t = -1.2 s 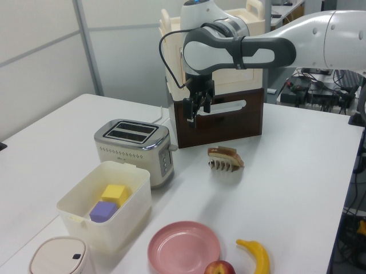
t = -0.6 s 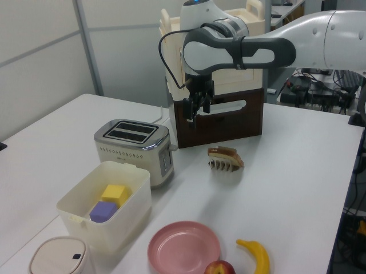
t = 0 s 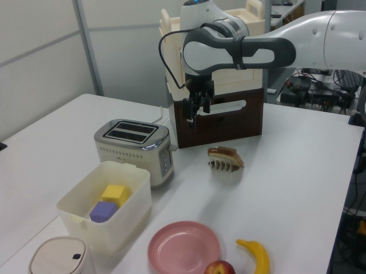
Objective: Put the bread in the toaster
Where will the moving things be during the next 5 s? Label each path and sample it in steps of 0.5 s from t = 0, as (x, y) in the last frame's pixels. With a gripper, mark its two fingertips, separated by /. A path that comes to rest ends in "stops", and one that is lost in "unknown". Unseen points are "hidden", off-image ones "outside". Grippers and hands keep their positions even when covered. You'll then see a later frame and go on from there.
slice of bread: (226, 159) (226, 159) (226, 159) (226, 159) (226, 159) (226, 156) (223, 147) (211, 135) (175, 128) (146, 107) (132, 108)
gripper: (206, 113)/(193, 126) (209, 111)/(195, 125) (215, 108)/(203, 125) (219, 131)/(208, 148) (221, 144)/(216, 156) (218, 148)/(217, 150) (220, 134)/(219, 136) (209, 124)/(208, 126) (176, 116)/(175, 117) (148, 97)/(147, 98) (135, 96)/(134, 96)

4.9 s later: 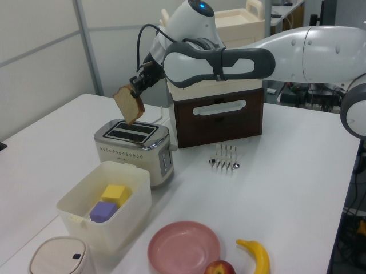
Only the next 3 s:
slice of bread: (129, 104) (140, 119) (143, 120) (137, 124) stops
gripper: (136, 95)/(134, 95) (144, 113)/(142, 114) (151, 119)/(149, 120) (161, 110)/(151, 115) (161, 108)/(150, 114) (173, 110)/(158, 118) (191, 114)/(176, 126)

